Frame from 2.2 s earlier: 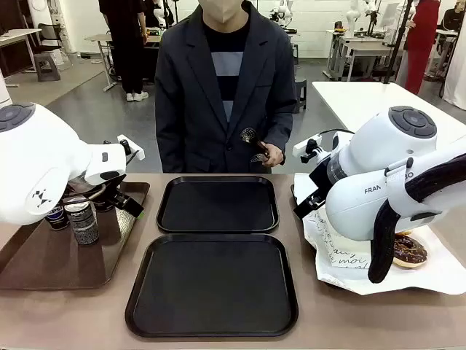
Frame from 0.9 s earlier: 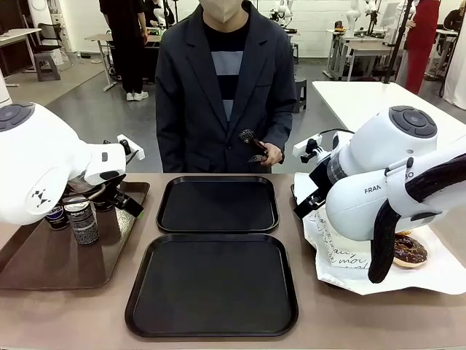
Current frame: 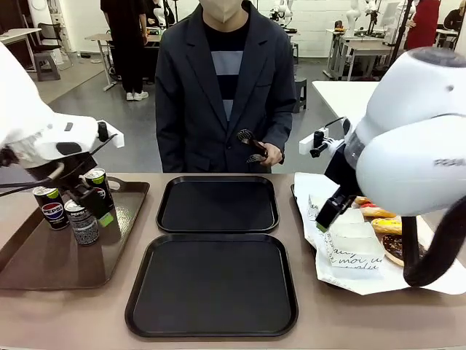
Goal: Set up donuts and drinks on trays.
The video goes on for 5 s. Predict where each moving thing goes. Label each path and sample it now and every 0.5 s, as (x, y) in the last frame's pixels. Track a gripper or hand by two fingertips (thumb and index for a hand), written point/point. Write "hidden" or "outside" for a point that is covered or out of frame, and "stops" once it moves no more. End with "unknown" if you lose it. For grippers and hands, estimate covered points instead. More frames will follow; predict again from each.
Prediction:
dark-topped donut with white cream: (370, 197) (370, 197) (370, 197) (370, 197) (370, 197) (370, 197) (370, 197) (370, 197) (369, 193) (369, 174) (346, 157)
white printed paper box: (331, 208) (331, 208) (331, 208) (331, 208) (331, 208) (331, 208) (331, 208) (331, 208) (331, 208) (331, 208) (307, 199)
metal tongs: (258, 148) (258, 148) (258, 148) (258, 148) (260, 149) (265, 151) (326, 157) (388, 164) (410, 164) (390, 157) (357, 151)
hand on the right: (259, 144)/(261, 157) (259, 144)/(261, 157) (259, 144)/(261, 157) (259, 144)/(261, 157) (260, 144)/(262, 157) (264, 146)/(268, 160) (326, 152)/(330, 166) (387, 158)/(393, 171) (408, 156)/(416, 169) (387, 148)/(399, 161) (356, 144)/(367, 156)
robot's left gripper: (109, 222)/(86, 203) (101, 226)/(79, 206) (87, 182)/(65, 189) (42, 166)/(32, 189) outside outside outside outside outside outside outside
robot's right gripper: (345, 206)/(322, 227) (350, 209)/(327, 231) (388, 199)/(362, 192) (454, 208)/(438, 184) outside outside stops

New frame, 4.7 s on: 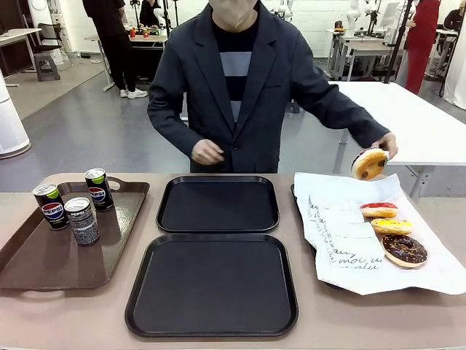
dark-topped donut with white cream: (369, 164) (331, 152) (293, 140) (257, 133) (230, 151) (238, 187) (248, 203) stops
white printed paper box: (331, 208) (292, 194) (252, 179) (220, 168) (221, 167) (239, 195) (249, 211) stops
metal tongs: (378, 154) (344, 149) (310, 143) (280, 140) (267, 141) (273, 136) (276, 134) (273, 135) (269, 137) (270, 137) (317, 152)
hand on the left: (222, 152)/(223, 160) (217, 152)/(217, 162) (212, 153)/(211, 164) (207, 154)/(206, 166) (206, 153)/(206, 165) (222, 180)/(224, 193) (218, 173)/(215, 183) outside outside outside outside
hand on the right: (374, 145)/(388, 157) (344, 143)/(353, 155) (314, 141)/(318, 153) (287, 139)/(288, 152) (270, 139)/(273, 152) (273, 136)/(273, 151) (275, 134)/(272, 151) (270, 134)/(268, 150) (264, 134)/(263, 150) (264, 134)/(264, 150) (304, 147)/(315, 160)
robot's left gripper: outside outside (47, 169)/(12, 173) (67, 189)/(31, 183) (87, 196)/(51, 195) (90, 200)/(54, 200) (90, 200)/(54, 200) (93, 204)/(55, 205) (96, 211)/(58, 213) (94, 217)/(67, 219) (90, 216)/(75, 217)

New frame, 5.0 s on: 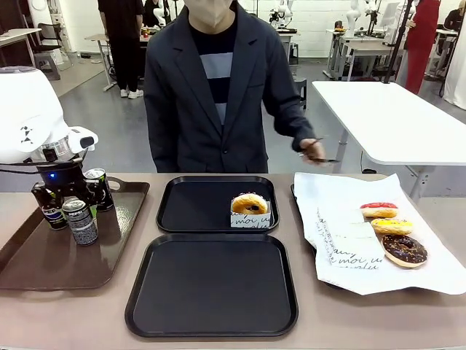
red glazed donut: (379, 210) (376, 209) (373, 209) (378, 178) (361, 157) (324, 147) (284, 140) (243, 132) (214, 142) (210, 154) (239, 252)
white printed paper box: (341, 222) (341, 222) (341, 222) (341, 222) (341, 222) (306, 205) (263, 183) (220, 160) (213, 155) (213, 165) (246, 267)
silver Pepsi can: (81, 222) (69, 204) (58, 187) (59, 185) (113, 180) (112, 184) (94, 191) (76, 199) (71, 205) stops
metal tongs: (317, 152) (343, 168) (368, 183) (368, 168) (344, 155) (317, 149) (291, 144) (265, 140) (251, 141) (280, 130) (285, 136)
hand on the left: outside outside outside (201, 163)/(196, 168) (289, 184)/(288, 195) (281, 177)/(281, 190) (244, 162)/(244, 175) (206, 147)/(206, 160) (199, 145)/(199, 155) (194, 152)/(195, 163) (222, 245)/(223, 268)
hand on the right: (304, 147)/(315, 160) (333, 162)/(346, 170) (361, 176)/(377, 180) (356, 165)/(370, 166) (329, 158)/(343, 157) (308, 151)/(319, 153) (290, 144)/(296, 150) (272, 137)/(274, 148) (255, 139)/(261, 147) (272, 141)/(268, 152) (272, 141)/(275, 151)
robot's left gripper: (90, 216)/(75, 217) (92, 212)/(69, 213) (74, 178)/(48, 178) (74, 180)/(48, 180) (126, 173)/(103, 171) (173, 172)/(153, 170) (178, 177)/(159, 174) (98, 197)/(76, 189) (89, 202)/(67, 194) stops

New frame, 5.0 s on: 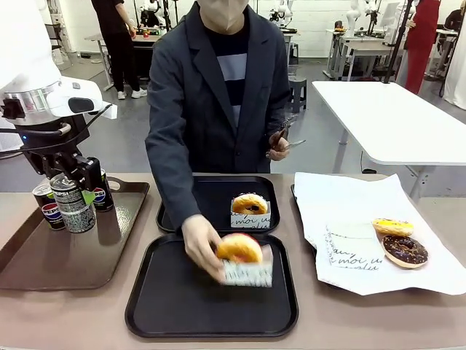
red glazed donut: (239, 252) (257, 288) (261, 295) stops
yellow glazed donut: (392, 226) (392, 226) (392, 226) (392, 226) (392, 226) (392, 226) (392, 226) (392, 226) (392, 226) (383, 213) (380, 179)
white printed paper box: (246, 267) (261, 296) (264, 302) stops
silver Pepsi can: (73, 203) (74, 204) (84, 199) (112, 192) (152, 184) (180, 182) (190, 189) (198, 195) stops
metal tongs: (285, 136) (286, 139) (276, 140) (268, 138) (262, 136) (276, 139) (319, 150) (362, 165) (408, 198) (397, 188) (383, 165)
hand on the left: (222, 245)/(223, 268) (242, 271)/(231, 300) (201, 197)/(195, 211) outside outside outside outside outside outside outside outside
hand on the right: (272, 141)/(275, 151) (271, 141)/(276, 151) (265, 142)/(269, 152) (259, 143)/(262, 152) (254, 142)/(257, 151) (268, 144)/(274, 153) (311, 149)/(324, 159) (354, 159)/(374, 170) (400, 184)/(430, 193) (393, 179)/(412, 182) (377, 160)/(390, 163)
robot's left gripper: (91, 201)/(69, 192) (91, 202)/(70, 194) (98, 199)/(76, 191) (135, 187)/(116, 179) (175, 180)/(158, 175) (195, 182)/(179, 176) (211, 193)/(193, 186) (212, 189)/(188, 180) (199, 184)/(170, 172) (165, 201)/(137, 184) (158, 204)/(129, 187)

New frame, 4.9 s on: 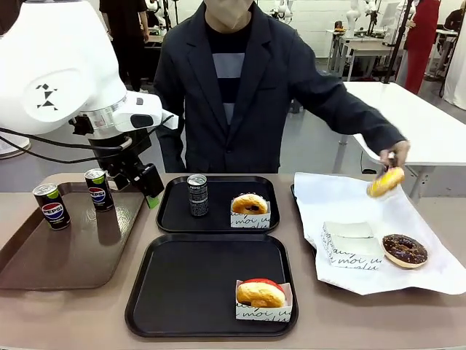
yellow glazed donut: (385, 182) (362, 165) (338, 148) (337, 144) (334, 141) (318, 133) (295, 144) (273, 162) (250, 179) (250, 183) (250, 184)
white printed paper box: (348, 236) (348, 236) (348, 236) (349, 234) (346, 225) (269, 164) (249, 161) (249, 174) (248, 188) stops
metal tongs: (390, 167) (355, 159) (321, 151) (320, 149) (318, 147) (309, 141) (303, 138) (299, 134) (294, 131) (293, 133) (276, 134)
hand on the left: outside outside (320, 192)/(313, 201) (327, 208)/(323, 220) (328, 205)/(329, 223) (252, 152)/(252, 163) (233, 151)/(233, 160) (232, 164)/(233, 174) (232, 178)/(234, 187) (208, 160)/(204, 166) outside
hand on the right: (384, 160)/(398, 165) (347, 157)/(360, 157) (309, 153)/(323, 149) (308, 152)/(321, 147) (306, 149)/(319, 145) (300, 146)/(308, 150) (295, 143)/(300, 150) (291, 140)/(294, 150) (286, 136)/(287, 149) (283, 136)/(283, 148) (268, 136)/(268, 149)
robot's left gripper: (156, 204)/(127, 188) (151, 198)/(122, 183) (73, 169)/(37, 166) (37, 177)/outside (38, 177)/outside (46, 174)/(8, 179) (62, 180)/(26, 184) (66, 187)/(30, 190) (67, 193)/(32, 196) (68, 199)/(32, 202) (57, 205)/(46, 206)

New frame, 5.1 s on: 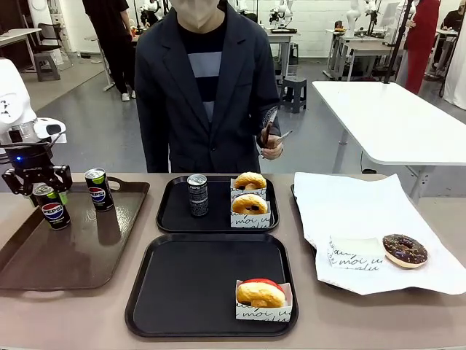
chocolate sprinkle donut: (404, 250) (404, 250) (404, 250) (404, 250) (404, 250) (404, 250) (404, 250) (404, 250) (404, 250) (406, 254) (372, 214)
white printed paper box: (355, 253) (355, 253) (355, 253) (355, 253) (355, 253) (355, 253) (329, 234) (296, 210) (185, 162) (183, 144) (198, 145)
black and lime Pepsi can: (52, 206) (52, 206) (33, 203) (13, 199) (14, 195) (27, 190) (60, 195) (98, 203) (96, 203) (110, 202) (150, 196)
metal tongs: (272, 134) (270, 135) (279, 140) (287, 145) (296, 146) (304, 146) (311, 151) (318, 157) (363, 195) (387, 222) (365, 195)
hand on the left: outside outside outside (185, 171)/(179, 174) (233, 192)/(226, 197) (314, 228)/(305, 235) (306, 217)/(304, 230) (277, 195)/(283, 214) (173, 148)/(171, 164) (171, 131)/(169, 147) (183, 133)/(186, 148)
hand on the right: (264, 136)/(264, 149) (262, 139)/(264, 152) (269, 143)/(272, 156) (276, 147)/(281, 159) (282, 147)/(290, 160) (288, 145)/(298, 158) (294, 147)/(306, 161) (301, 149)/(313, 165) (340, 182)/(360, 184) (358, 201)/(379, 206) (347, 185)/(368, 187)
robot's left gripper: (64, 203)/(38, 205) (62, 204)/(40, 206) (46, 194)/(22, 195) (14, 189)/outside (15, 191)/outside (32, 189)/(6, 188) (88, 195)/(66, 188) (109, 207)/(89, 197) (107, 206)/(87, 197) (121, 206)/(102, 196) (157, 199)/(140, 190)

